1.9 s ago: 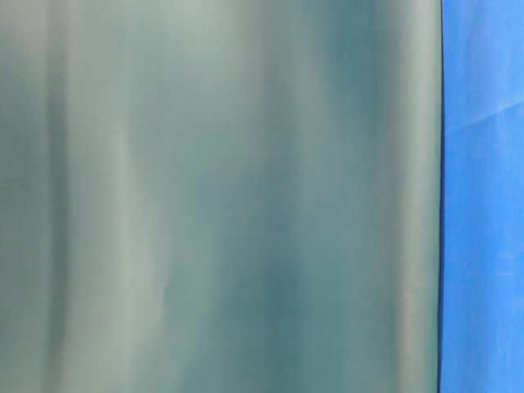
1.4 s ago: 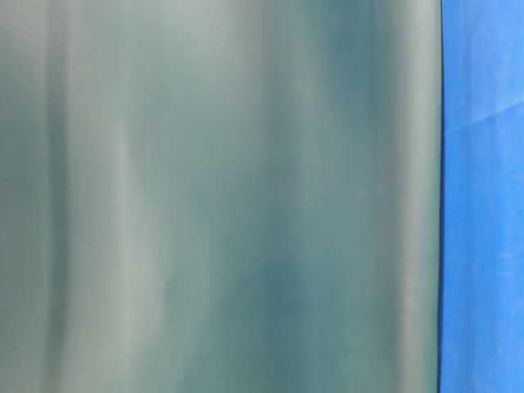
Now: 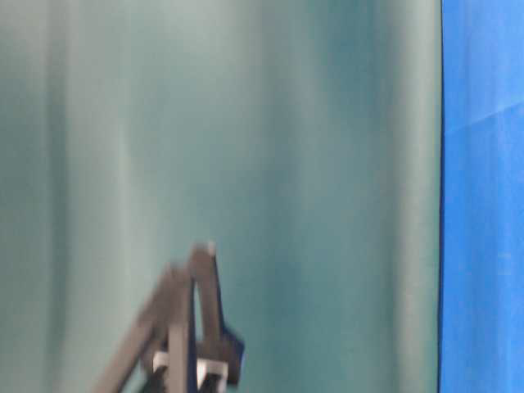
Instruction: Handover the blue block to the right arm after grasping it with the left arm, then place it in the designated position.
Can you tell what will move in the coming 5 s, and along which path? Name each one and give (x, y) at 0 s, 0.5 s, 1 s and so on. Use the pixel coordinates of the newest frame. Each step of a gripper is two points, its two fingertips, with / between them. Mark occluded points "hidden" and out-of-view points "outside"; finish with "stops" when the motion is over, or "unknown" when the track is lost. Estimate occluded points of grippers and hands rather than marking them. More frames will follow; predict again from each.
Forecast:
left gripper: (178, 266)/(205, 247) (203, 78)/(224, 96) (248, 21)/(259, 51) (361, 52)/(352, 70) (422, 77)/(403, 86) (423, 80)/(403, 89) (423, 79)/(403, 89) (453, 84)/(431, 94) outside outside outside

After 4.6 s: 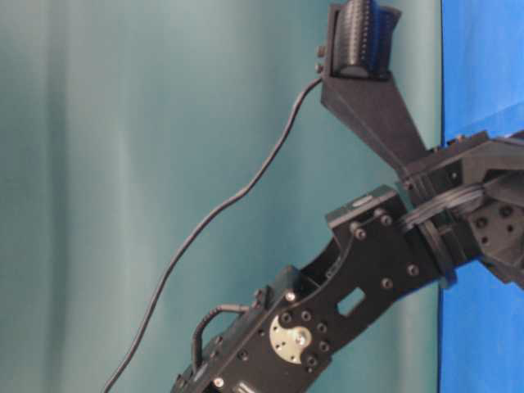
blue block: hidden hidden hidden (389, 147) (263, 177) (249, 179) (249, 179) (249, 180) (240, 189) (202, 233) (152, 294)
left gripper: outside outside outside (434, 137)/(413, 148) (300, 165)/(289, 177) (286, 168)/(276, 179) (286, 168)/(276, 179) (286, 168)/(276, 179) (275, 174)/(266, 185) (228, 216)/(229, 216) (166, 277)/(180, 260)

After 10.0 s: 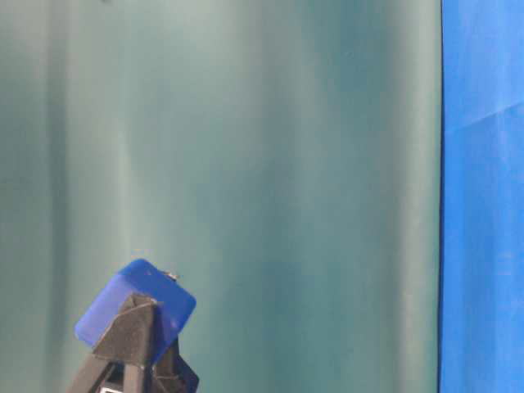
blue block: (136, 316) (136, 316) (135, 316) (129, 316) (134, 316) (136, 315) (136, 314) (135, 265) (127, 179) (122, 109) (123, 102)
left gripper: (146, 298)/(166, 277) (146, 298)/(166, 277) (145, 299)/(165, 277) (141, 300)/(161, 278) (147, 298)/(166, 278) (151, 297)/(168, 278) (133, 309)/(167, 283) (125, 355)/(157, 315) (125, 360)/(157, 321) stops
right gripper: outside (77, 160)/(193, 131) (68, 301)/(186, 273) (73, 354)/(189, 325) (91, 354)/(193, 322) (96, 354)/(196, 321) (96, 351)/(196, 320) (99, 297)/(194, 266) (94, 215)/(183, 183) (91, 147)/(170, 113) (103, 131)/(135, 106)

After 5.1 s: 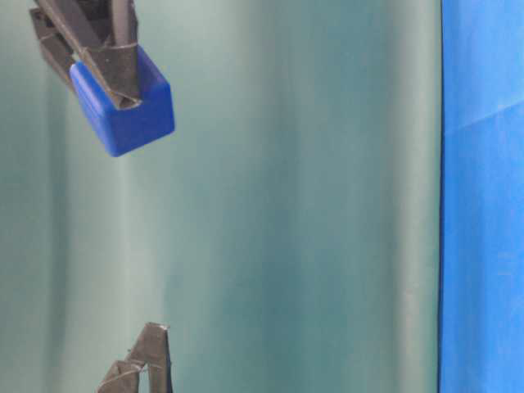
blue block: (123, 100) (135, 90) (135, 90) (135, 90) (135, 90) (269, 114) (378, 134) hidden hidden hidden hidden
right gripper: (106, 127)/(129, 105) (133, 104)/(132, 100) (133, 104)/(132, 100) (133, 104)/(132, 100) (133, 104)/(132, 100) (263, 133)/(283, 118) (368, 156)/(406, 132) outside outside outside outside

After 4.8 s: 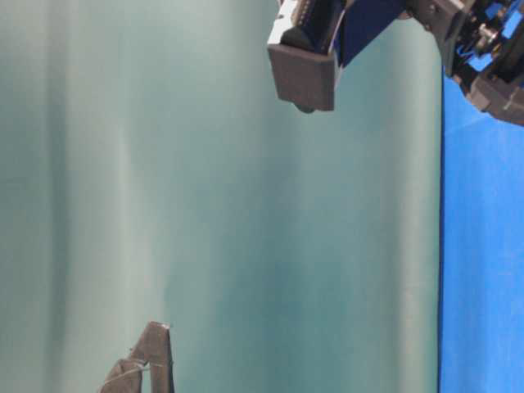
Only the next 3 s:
right gripper: outside outside outside (249, 106)/(252, 68) (179, 87)/(164, 48) (138, 99)/(120, 63) (144, 98)/(127, 64)

